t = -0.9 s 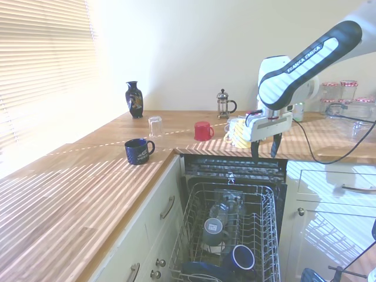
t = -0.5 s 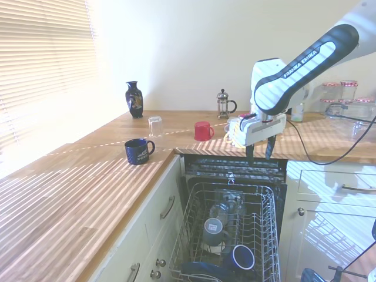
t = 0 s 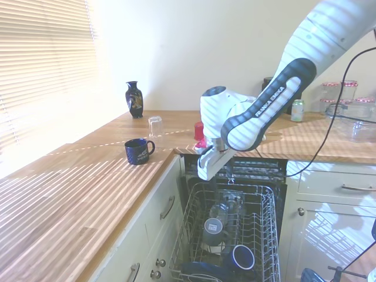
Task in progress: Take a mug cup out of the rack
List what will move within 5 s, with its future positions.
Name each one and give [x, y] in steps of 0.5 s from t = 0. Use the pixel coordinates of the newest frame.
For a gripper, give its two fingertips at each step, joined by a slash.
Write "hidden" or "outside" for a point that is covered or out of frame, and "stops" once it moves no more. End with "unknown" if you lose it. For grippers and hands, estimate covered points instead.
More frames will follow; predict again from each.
gray mug: [214, 232] [214, 232] [214, 232] [214, 232] [214, 232] [214, 232] [214, 232] [214, 232] [213, 231] [211, 230] [209, 224]
gripper: [226, 179]/[214, 193] [219, 209]/[210, 225] [227, 219]/[221, 235] [219, 222]/[214, 238] [221, 223]/[217, 239] [223, 226]/[218, 242] [221, 228]/[217, 244] [221, 230]/[218, 245] [222, 234]/[219, 242] [221, 237]/[220, 238] [219, 231]/[219, 232]

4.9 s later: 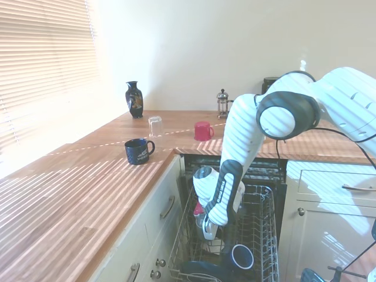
gray mug: [209, 227] [207, 212] [210, 203] [213, 187] [216, 171] [221, 156] [225, 144] [223, 137] stops
gripper: [219, 233]/[219, 234] [220, 216]/[220, 217] [224, 206]/[224, 207] [222, 196]/[222, 196] [225, 175]/[225, 175] [236, 163]/[235, 163] [237, 149]/[236, 149] [230, 145]/[230, 145] stops

